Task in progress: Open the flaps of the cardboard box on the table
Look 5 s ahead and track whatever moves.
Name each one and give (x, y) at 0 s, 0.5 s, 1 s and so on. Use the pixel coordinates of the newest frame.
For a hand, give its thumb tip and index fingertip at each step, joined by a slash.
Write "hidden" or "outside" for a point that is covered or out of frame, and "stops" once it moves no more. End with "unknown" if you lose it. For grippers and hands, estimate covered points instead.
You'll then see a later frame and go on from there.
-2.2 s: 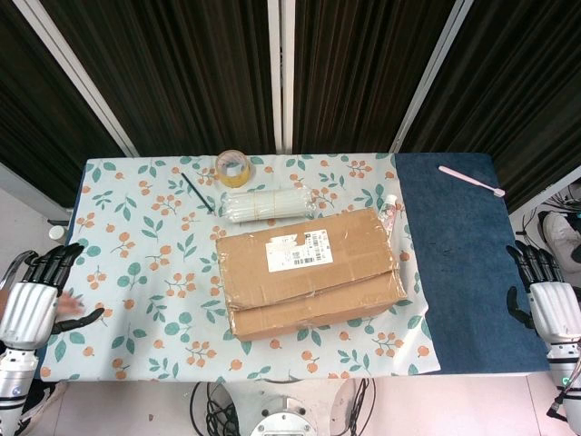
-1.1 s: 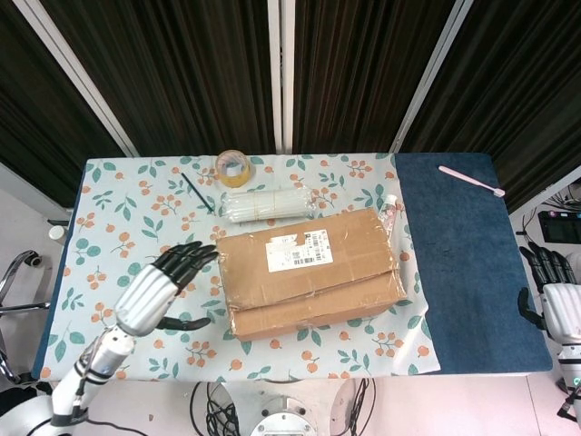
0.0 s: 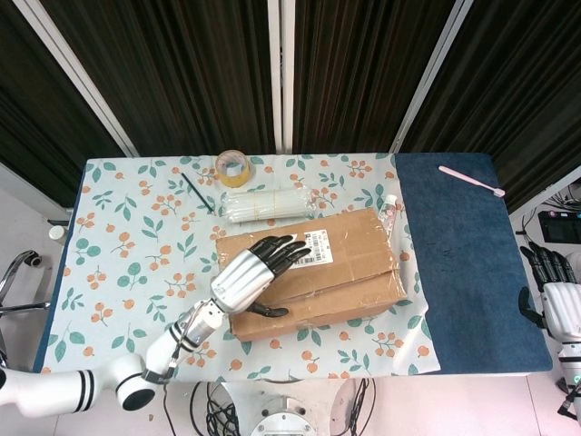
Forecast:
brown cardboard box: (310, 272) (310, 272) (310, 270) (309, 263) (308, 260) (308, 260) (308, 260) (308, 260) (310, 261) (314, 263) (314, 263)
left robot hand: (289, 312)/(310, 250) (288, 300)/(313, 253) (273, 271)/(302, 229) (250, 210)/(270, 166) (203, 215)/(211, 160) (148, 270)/(138, 206) (121, 298)/(102, 236) (118, 302)/(97, 239) (118, 303)/(97, 240) (119, 303)/(98, 241) (124, 303)/(105, 241)
right robot hand: (526, 288)/(520, 247) (526, 288)/(520, 247) (525, 288)/(520, 247) (519, 286)/(512, 246) (490, 276)/(477, 236) (414, 255)/(386, 222) (349, 239)/(316, 219) (328, 236)/(301, 224) (327, 239)/(300, 231) (330, 236)/(302, 238) (343, 252)/(306, 246)

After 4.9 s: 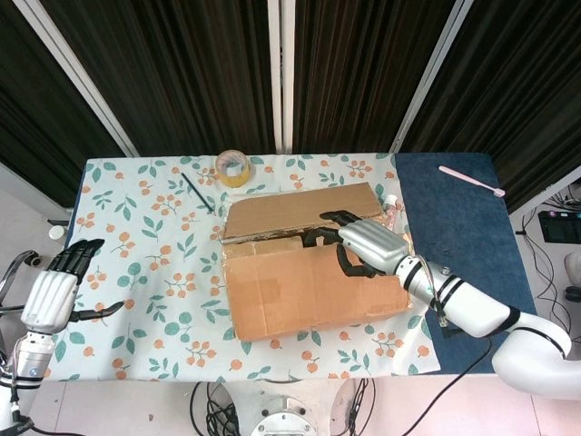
brown cardboard box: (314, 263) (314, 263) (321, 293) (317, 280) (317, 280) (317, 280) (319, 280) (321, 280) (322, 280) (330, 279) (336, 279)
left robot hand: (123, 302)/(104, 241) (126, 303)/(109, 241) (127, 305)/(109, 241) (128, 307)/(110, 243) (130, 304)/(113, 242) (131, 302)/(114, 241) (132, 302)/(114, 241) (135, 302)/(119, 240) (143, 303)/(129, 241) (157, 306)/(145, 242) (166, 307)/(156, 242)
right robot hand: (340, 245)/(305, 243) (362, 294)/(315, 266) (398, 329)/(346, 303) (383, 291)/(343, 268) (327, 283)/(303, 278) (320, 286)/(301, 282) (326, 283)/(310, 279) (342, 272)/(328, 265) (377, 263)/(363, 253) (434, 257)/(418, 253) (487, 250)/(468, 255)

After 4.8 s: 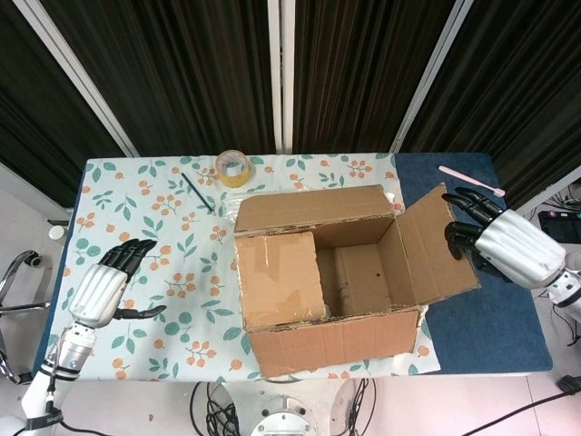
brown cardboard box: (340, 278) (332, 281) (328, 281) (328, 281) (327, 281) (320, 280) (320, 280) (308, 279) (316, 280) stops
left robot hand: (166, 307)/(156, 242) (166, 307)/(156, 242) (159, 305)/(147, 240) (146, 303)/(131, 239) (133, 300)/(115, 236) (123, 301)/(102, 237) (119, 300)/(97, 235) (111, 297)/(86, 234) (108, 298)/(83, 235) (110, 301)/(86, 238) (114, 307)/(93, 244)
right robot hand: (472, 252)/(456, 257) (504, 247)/(482, 253) (448, 253)/(409, 220) (366, 278)/(320, 239) (328, 281)/(283, 243) (310, 280)/(266, 242) (275, 276)/(224, 237) (201, 278)/(153, 245) (241, 267)/(200, 232) (404, 255)/(385, 207) (489, 291)/(492, 238)

